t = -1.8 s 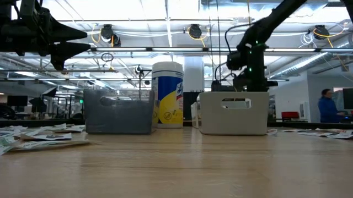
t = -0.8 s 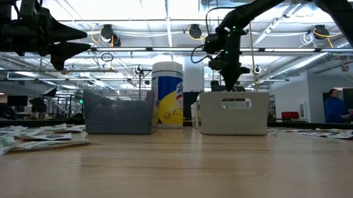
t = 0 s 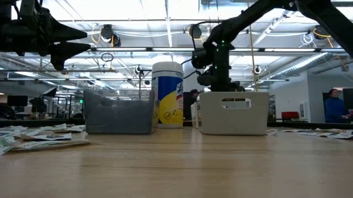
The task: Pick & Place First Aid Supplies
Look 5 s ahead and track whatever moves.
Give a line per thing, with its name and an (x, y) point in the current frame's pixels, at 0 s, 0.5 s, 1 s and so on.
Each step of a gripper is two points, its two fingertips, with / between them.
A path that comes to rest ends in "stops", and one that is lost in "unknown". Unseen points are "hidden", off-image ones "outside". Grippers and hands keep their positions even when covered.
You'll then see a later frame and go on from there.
white first aid packet: (296, 131) (296, 131) (296, 131) (296, 131) (296, 131) (296, 131) (296, 131) (296, 131) (295, 125) (293, 117) (284, 105)
robot's right gripper: (223, 106)/(223, 106) (219, 111)/(222, 111) (217, 100)/(223, 100) (235, 91)/(239, 91) (271, 88)/(272, 89) (300, 92)/(298, 93) (301, 111)/(296, 110) (304, 122)/(300, 121) (303, 125)/(301, 124) (299, 116)/(299, 116) (294, 94)/(294, 94)

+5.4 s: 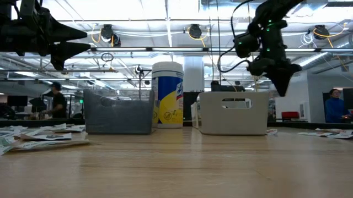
robot's right gripper: (284, 91)/(284, 91) (242, 94)/(242, 94) (227, 97)/(227, 97) (222, 111)/(222, 111) (220, 116)/(223, 116) (219, 105)/(227, 105) (249, 96)/(256, 96) (307, 99)/(313, 99) (327, 109)/(331, 108) (328, 120)/(332, 118) (333, 122)/(333, 122)

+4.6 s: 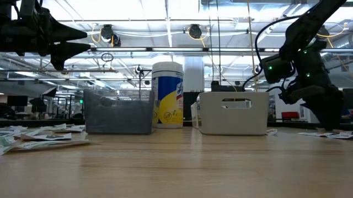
white first aid packet: (334, 131) (331, 126) (311, 104) (288, 88) hidden hidden hidden hidden hidden hidden hidden
robot's right gripper: (328, 121)/(333, 119) (333, 121)/(334, 121) (309, 96)/(309, 96) (280, 83)/(280, 83) (241, 88)/(241, 88) (221, 97)/(221, 97) (222, 116)/(222, 116) (216, 115)/(222, 115) (214, 97)/(223, 98) (235, 85)/(244, 87) (275, 83)/(286, 86)

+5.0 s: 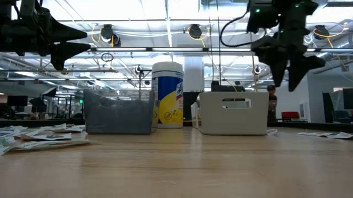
white first aid packet: (316, 134) (316, 134) (316, 134) (316, 133) (312, 102) (291, 87) (274, 75) hidden hidden hidden hidden
robot's right gripper: (275, 83)/(286, 86) (292, 95)/(304, 98) (304, 128)/(316, 129) (311, 128)/(311, 128) (306, 99)/(307, 99) (302, 70)/(302, 70) (262, 76)/(262, 77) (229, 88)/(229, 89) (221, 98)/(222, 98) (214, 112)/(214, 112) (210, 117)/(213, 117)

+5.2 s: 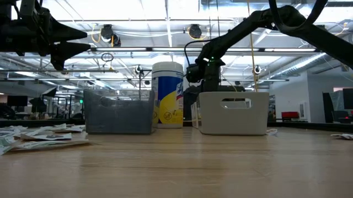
white first aid packet: (344, 136) (344, 136) (344, 136) (344, 136) (344, 136) (344, 136) (345, 135) (345, 134) (342, 127) (337, 95) (314, 78)
robot's right gripper: (209, 117)/(215, 117) (208, 105)/(216, 106) (208, 87)/(216, 89) (239, 82)/(247, 85) (299, 79)/(302, 83) (343, 93)/(335, 97) (352, 121)/(340, 122) (346, 134)/(338, 133) (339, 129)/(339, 129) (333, 96)/(333, 96) (322, 68)/(322, 68)

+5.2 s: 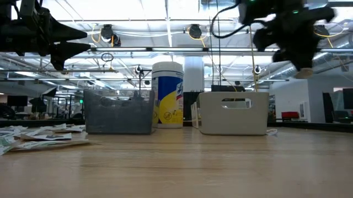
white first aid packet: (303, 73) (240, 81) (216, 90) hidden hidden hidden hidden hidden hidden hidden hidden
robot's right gripper: (304, 75)/(304, 75) (247, 83)/(247, 83) (222, 89)/(222, 89) (222, 112)/(222, 112) (220, 114)/(222, 115) (221, 102)/(224, 104) (244, 87)/(248, 88) (306, 83)/(311, 85) outside outside outside

